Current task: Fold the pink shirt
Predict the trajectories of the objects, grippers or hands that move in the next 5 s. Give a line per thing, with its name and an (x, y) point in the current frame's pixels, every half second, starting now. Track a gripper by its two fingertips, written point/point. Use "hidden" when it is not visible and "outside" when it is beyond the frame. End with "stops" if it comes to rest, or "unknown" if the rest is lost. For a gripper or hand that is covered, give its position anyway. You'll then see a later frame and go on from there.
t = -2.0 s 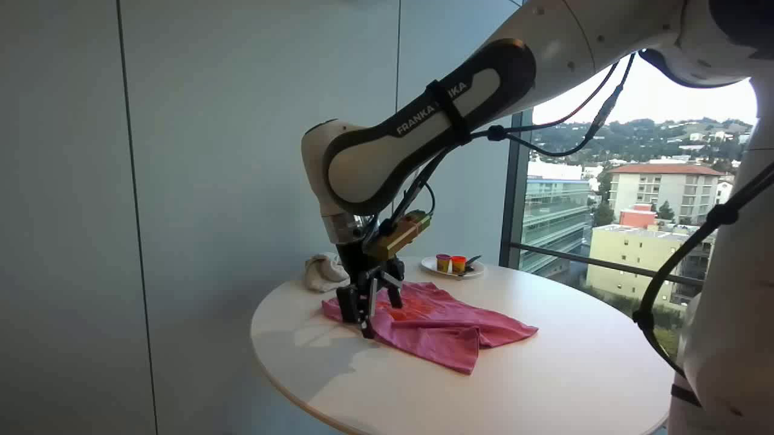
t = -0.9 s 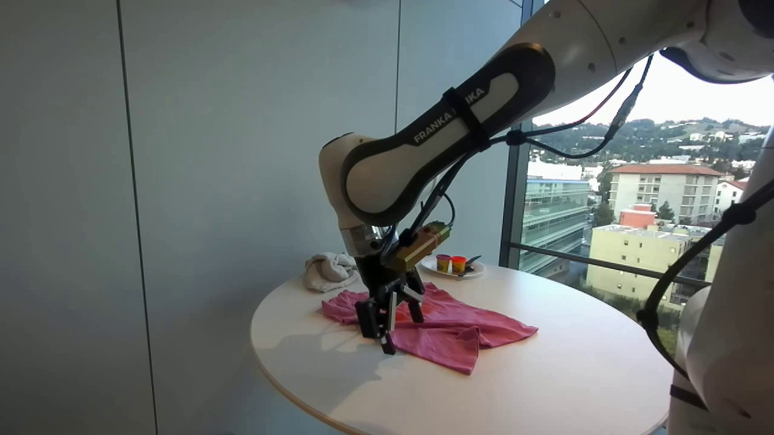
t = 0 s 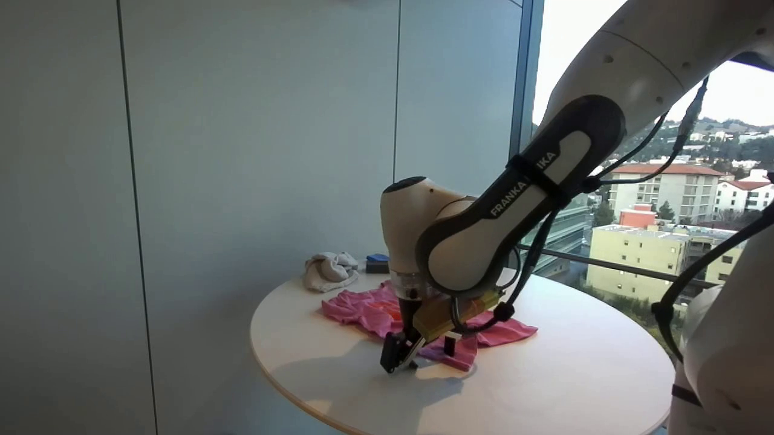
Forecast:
pink shirt: (429, 324) (424, 322) (414, 322) (412, 322) (412, 319) (429, 313) (451, 307) (457, 302) (450, 303) (442, 306) (438, 309)
gripper: (448, 357)/(411, 380) (399, 355)/(372, 362) (362, 354)/(355, 355) (361, 356)/(358, 356) (392, 338)/(390, 340) (442, 299)/(440, 302) (495, 272)/(492, 274) (485, 238)/(483, 241) (425, 267)/(423, 270) (416, 280)/(414, 282) (412, 271)/(407, 279)

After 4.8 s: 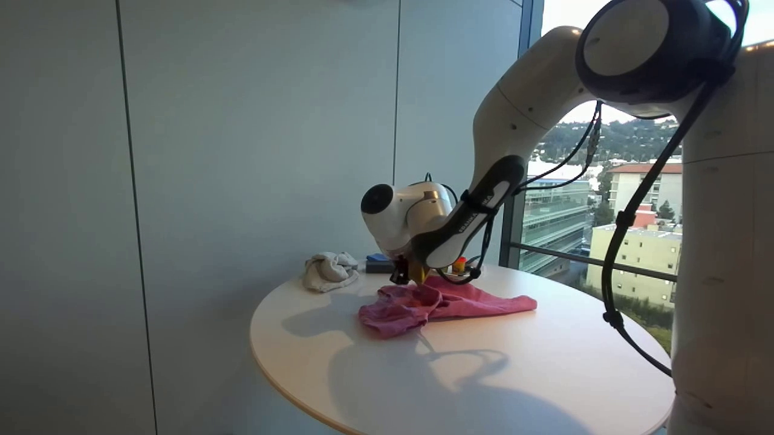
pink shirt: (440, 306) (434, 314) (428, 321) (428, 321) (428, 321) (428, 321) (426, 323) (425, 320) (438, 311) (455, 299) (463, 300)
gripper: (414, 275)/(413, 278) (402, 283)/(390, 297) (410, 285)/(386, 310) (404, 302)/(377, 329) (414, 321)/(389, 349) (390, 334)/(368, 361) (373, 339)/(361, 352) (367, 335)/(364, 338) (426, 294)/(423, 296) (484, 275)/(482, 278) (494, 261)/(488, 266)

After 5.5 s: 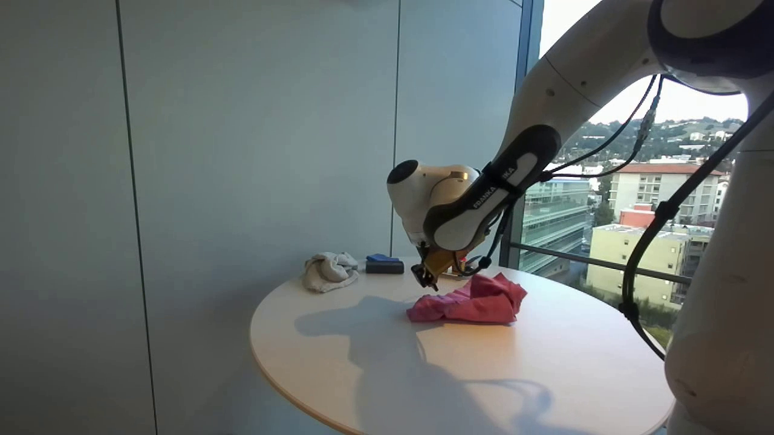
pink shirt: (472, 302) (472, 302) (470, 303) (461, 304) (447, 304) (437, 302) (453, 297) (470, 296) (469, 296) (463, 295) (456, 294)
gripper: (457, 271)/(436, 287) (434, 278)/(406, 296) (436, 305)/(408, 324) (422, 312)/(407, 322) (377, 305)/(375, 306) (380, 287)/(378, 289) (439, 269)/(436, 271) (484, 262)/(481, 265) (462, 277)/(460, 279) (442, 283)/(440, 285) (431, 288)/(420, 297)

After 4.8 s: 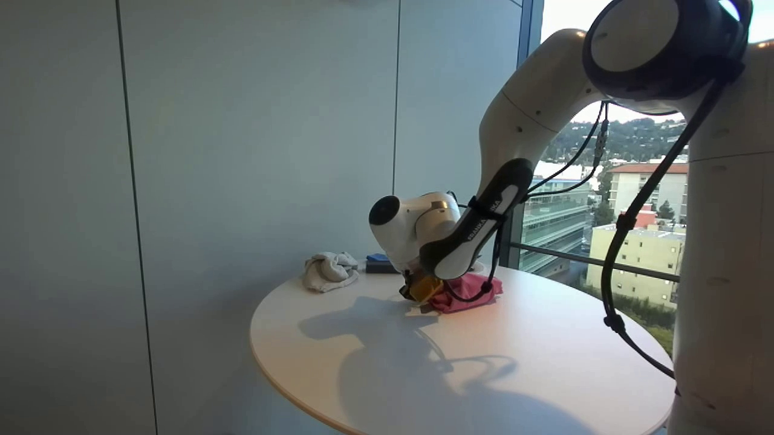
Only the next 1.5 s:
gripper: (432, 291)/(427, 296) (430, 277)/(408, 291) (450, 274)/(415, 294) (496, 297)/(454, 314)

